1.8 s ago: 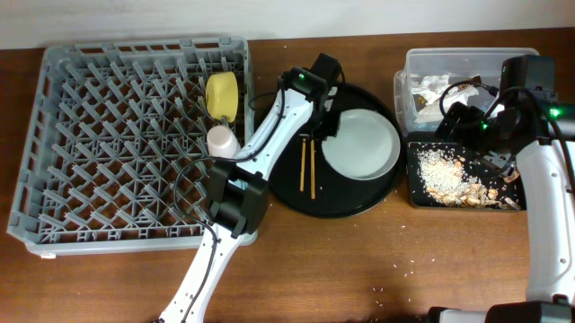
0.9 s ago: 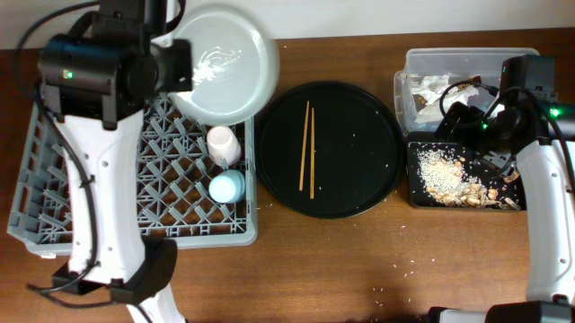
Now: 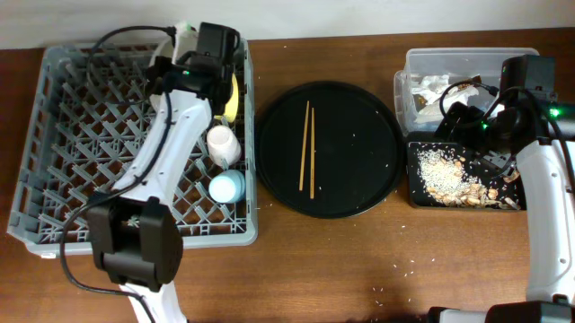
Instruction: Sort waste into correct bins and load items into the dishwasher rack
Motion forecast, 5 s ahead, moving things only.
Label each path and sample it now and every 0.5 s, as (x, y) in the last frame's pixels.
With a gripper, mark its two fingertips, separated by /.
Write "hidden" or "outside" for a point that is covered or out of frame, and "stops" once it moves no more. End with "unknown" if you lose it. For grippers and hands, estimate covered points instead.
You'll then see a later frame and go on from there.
pale grey plate: (171, 79) (176, 104) (178, 114) (178, 114) (178, 114) (178, 114) hidden hidden hidden (178, 114) (178, 114)
wooden chopstick: (304, 145) (304, 145) (304, 145) (304, 145) (302, 146) (299, 148) hidden (198, 153) (198, 157) (198, 161) (199, 161)
wooden chopstick: (313, 153) (313, 153) (313, 153) (313, 153) (323, 161) (341, 173) stops
robot's left gripper: (148, 74)/(148, 74) (173, 81)/(199, 89) (244, 85)/(270, 95) (287, 132)/(304, 138) (298, 146)/(308, 150) (302, 147)/(302, 147) (230, 63)/(230, 63) (196, 138)/(196, 138) (169, 138)/(199, 136) (286, 128)/(309, 147) (324, 157)/(331, 180)

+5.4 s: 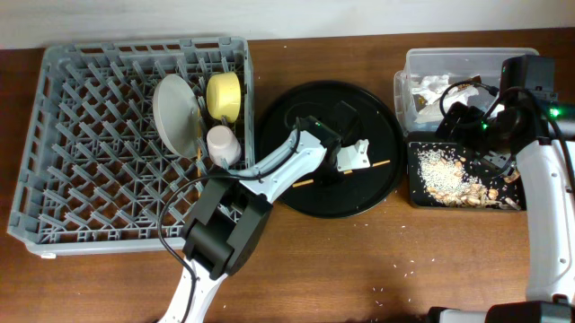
wooden chopstick: (341, 173) (290, 86) hidden (195, 129) stops
robot's left gripper: (331, 176)/(331, 176) (271, 88)/(271, 88) (194, 125)/(194, 125) (172, 127)/(198, 130) (71, 125)/(147, 117) (52, 142)/(133, 132) (52, 141)/(133, 132) (52, 142)/(134, 132) (73, 130)/(148, 122) (128, 193)/(180, 187) (135, 210)/(185, 205)
robot's right gripper: (441, 131)/(483, 156) (441, 131)/(483, 156) (441, 131)/(484, 156) (441, 131)/(483, 156) (441, 131)/(484, 156) (423, 147)/(467, 160) (410, 191)/(452, 194) stops

